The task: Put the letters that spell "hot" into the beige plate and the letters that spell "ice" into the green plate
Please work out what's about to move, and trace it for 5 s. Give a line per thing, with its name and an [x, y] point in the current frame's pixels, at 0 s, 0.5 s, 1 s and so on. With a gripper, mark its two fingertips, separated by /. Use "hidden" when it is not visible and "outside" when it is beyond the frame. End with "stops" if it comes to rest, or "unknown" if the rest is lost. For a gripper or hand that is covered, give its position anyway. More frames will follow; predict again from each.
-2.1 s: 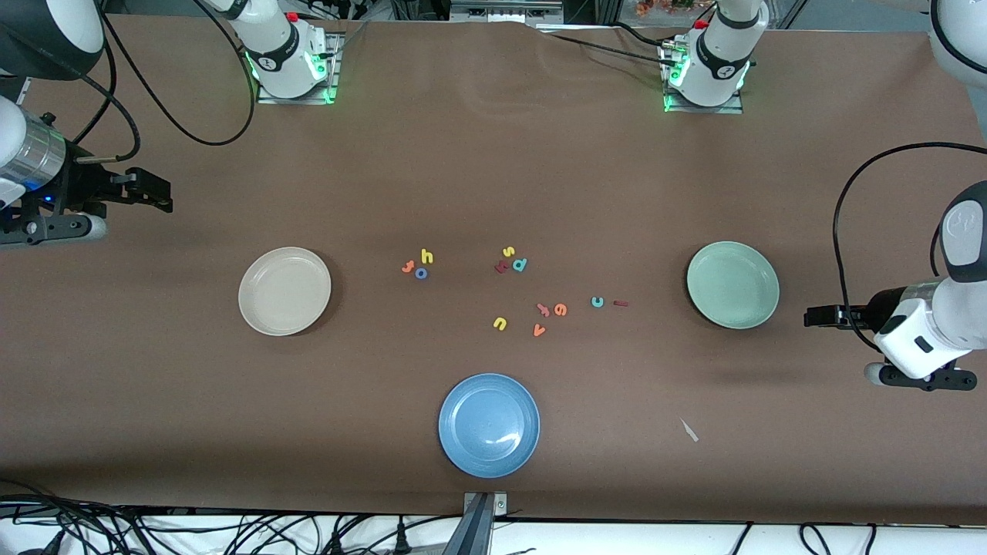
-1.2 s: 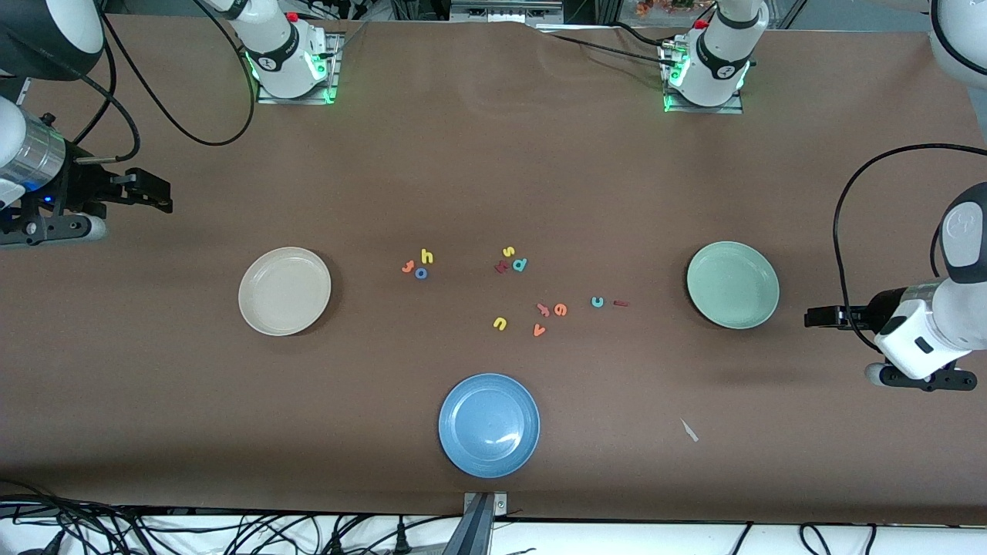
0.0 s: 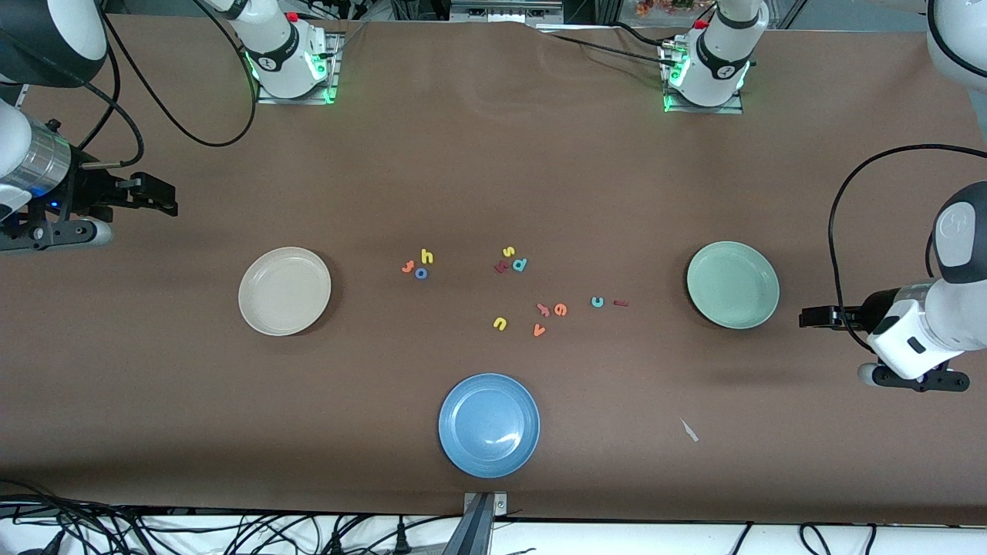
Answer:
robot's left gripper: [802, 321]/[855, 324] [796, 320]/[848, 325] [793, 320]/[845, 325] [792, 320]/[844, 325] [792, 320]/[843, 325] [791, 320]/[842, 325] [790, 321]/[841, 326] [788, 321]/[838, 326] stops

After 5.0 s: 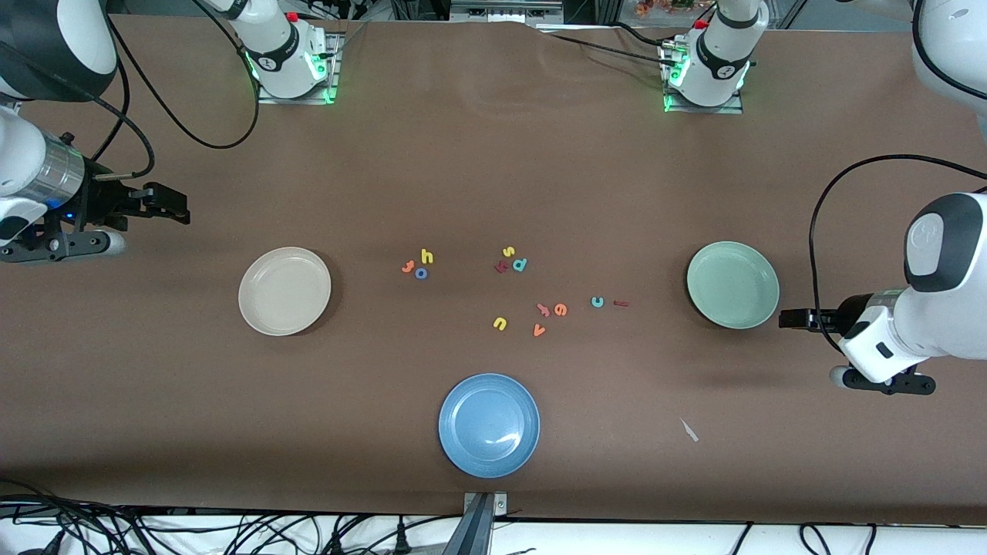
robot's left gripper: [782, 321]/[833, 326] [780, 326]/[831, 330] [775, 327]/[825, 329] [753, 326]/[803, 324] [700, 316]/[745, 303] [656, 321]/[693, 298] [626, 322]/[655, 295] [607, 311]/[630, 287] [606, 305]/[624, 284] [606, 307]/[622, 288] [614, 313]/[629, 295]
robot's right gripper: [129, 225]/[186, 219] [142, 227]/[198, 219] [174, 238]/[229, 228] [216, 246]/[268, 239] [291, 278]/[339, 276] [353, 278]/[397, 282] [377, 268]/[417, 275] [380, 265]/[418, 272] [380, 260]/[417, 268] stops

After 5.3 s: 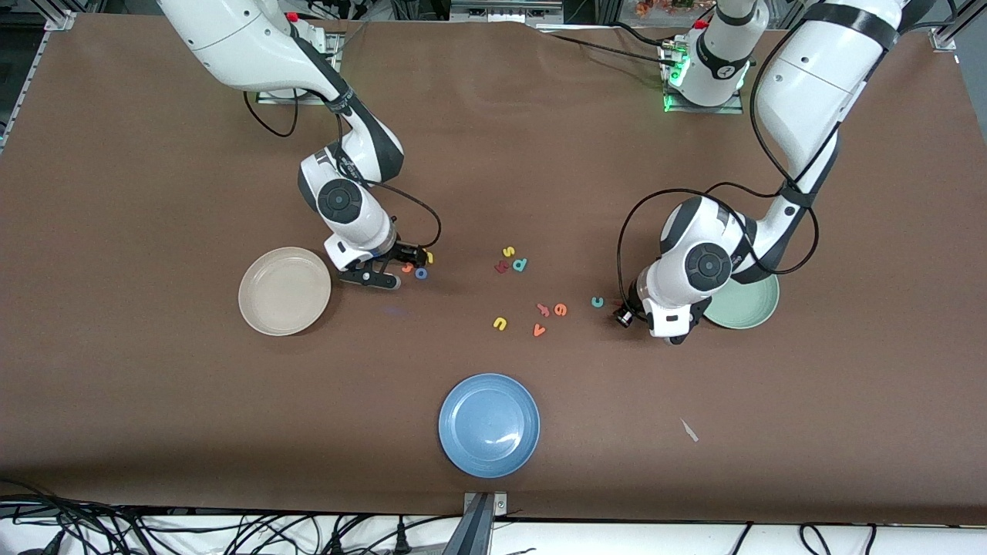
orange letter t: [409, 267] [405, 267] [400, 267] [395, 269] [391, 270] [385, 272] [380, 274] [321, 278] [290, 290] [284, 296] [284, 298]
robot's left gripper: [616, 314]/[630, 296] [612, 312]/[623, 297] [616, 306]/[619, 303] [632, 311]/[634, 309] [707, 286]/[710, 284] [731, 270]/[734, 269] [723, 273]/[741, 267] [687, 290]/[724, 272] [618, 305]/[649, 281] [591, 305]/[612, 288] [587, 302]/[604, 289]
robot's right gripper: [380, 257]/[416, 264] [382, 259]/[411, 264] [390, 262]/[404, 265] [391, 263]/[402, 265] [382, 266]/[399, 269] [383, 270]/[394, 272] [380, 272]/[390, 273] [318, 275]/[330, 275] [275, 280]/[289, 279] [308, 273]/[334, 274] [390, 267]/[416, 271]

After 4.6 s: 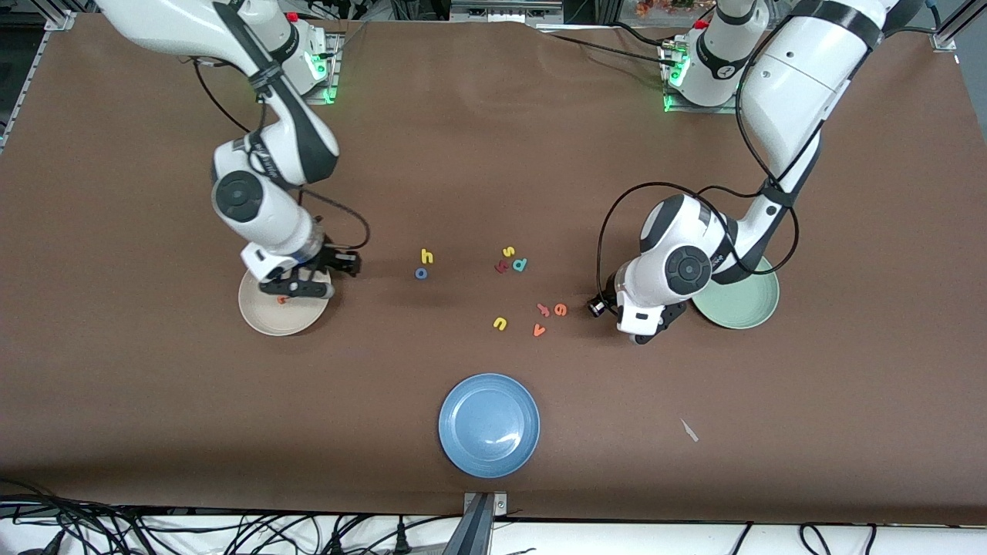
blue letter o: [421, 273] [421, 273] hidden hidden hidden hidden hidden hidden [318, 293] stops
robot's left gripper: [589, 304]/[609, 289] [587, 302]/[603, 290] [593, 298]/[597, 295] [595, 299]/[597, 297] [593, 321]/[610, 308] [602, 334]/[627, 314] [592, 335]/[614, 317] [598, 332]/[606, 326] [609, 333]/[617, 327] [696, 300]/[707, 295] [720, 275]/[732, 272]
robot's right gripper: [326, 271]/[353, 273] [396, 269]/[422, 273] [402, 276]/[427, 281] [412, 271]/[436, 276] [414, 274]/[431, 277] [414, 278]/[424, 280] [342, 293]/[355, 294] [297, 291]/[311, 291] [302, 286]/[325, 286] [368, 270]/[391, 274] [409, 254]/[433, 257]

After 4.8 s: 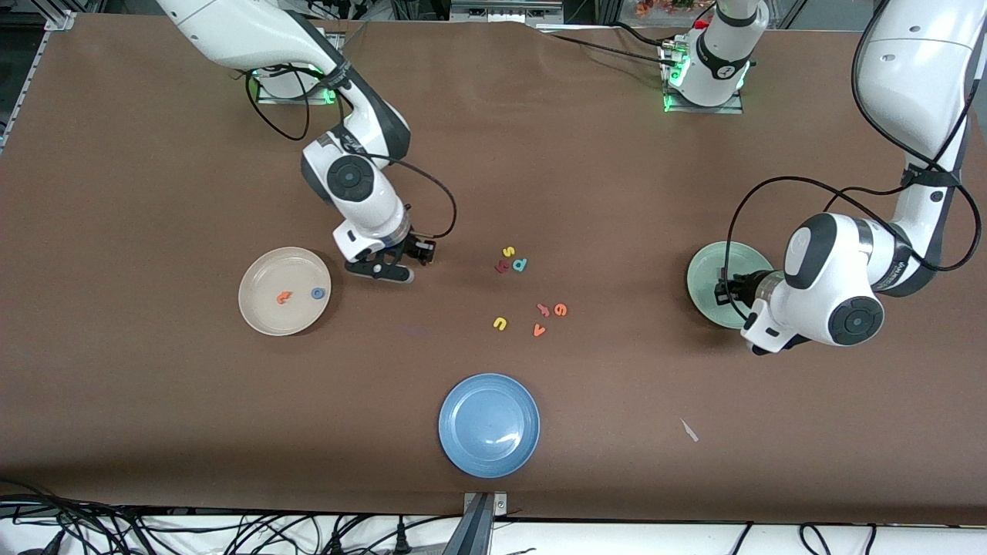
yellow letter h: hidden [427, 256] [427, 256] [427, 256] hidden hidden hidden hidden hidden [299, 288] [299, 288]
orange letter e: [560, 310] [560, 310] [560, 310] [560, 310] [560, 310] hidden hidden hidden hidden [706, 294] [751, 281]
robot's left gripper: [722, 282]/[733, 279] [709, 277]/[730, 271] [659, 293]/[698, 275] [578, 315]/[607, 286] [562, 327]/[583, 294] [551, 326]/[569, 294] [552, 320]/[561, 305] [561, 324]/[566, 315] [624, 322]/[631, 313] [701, 297]/[712, 291] [745, 283]/[756, 280]
robot's right gripper: [401, 258]/[424, 261] [409, 256]/[433, 259] [417, 255]/[441, 256] [418, 256]/[439, 257] [424, 257]/[434, 257] [369, 276]/[380, 275] [278, 284]/[290, 282] [276, 275]/[306, 271] [239, 259]/[286, 260] [141, 212]/[197, 215] [106, 206]/[163, 207]

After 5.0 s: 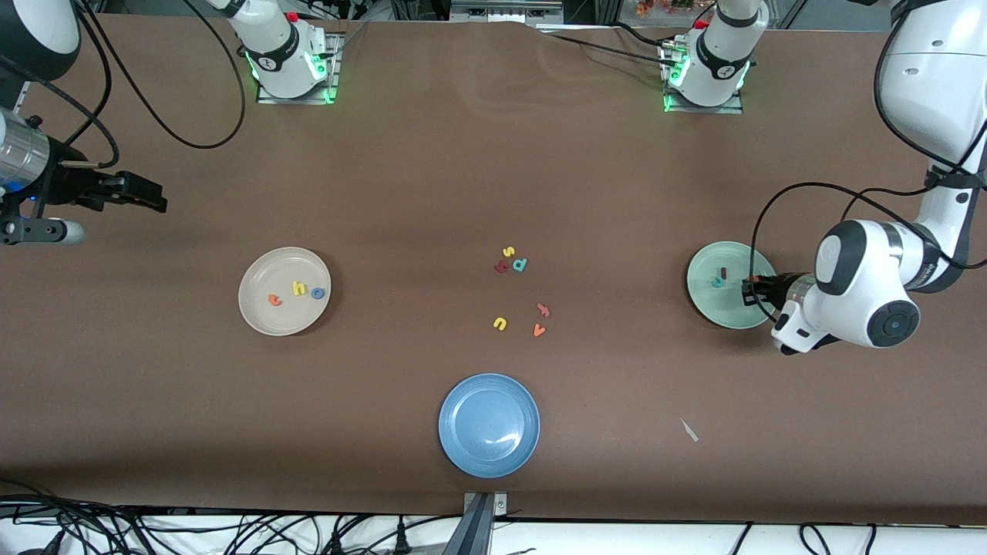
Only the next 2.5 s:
robot's left gripper: [746, 283]/[757, 280] [741, 282]/[754, 279] [735, 294]/[773, 285] [755, 297]/[803, 289] [781, 304]/[833, 301] [802, 298]/[855, 295]
robot's right gripper: [106, 206]/[163, 207] [108, 203]/[166, 203] [84, 203]/[146, 205] [89, 208]/[152, 209] stops

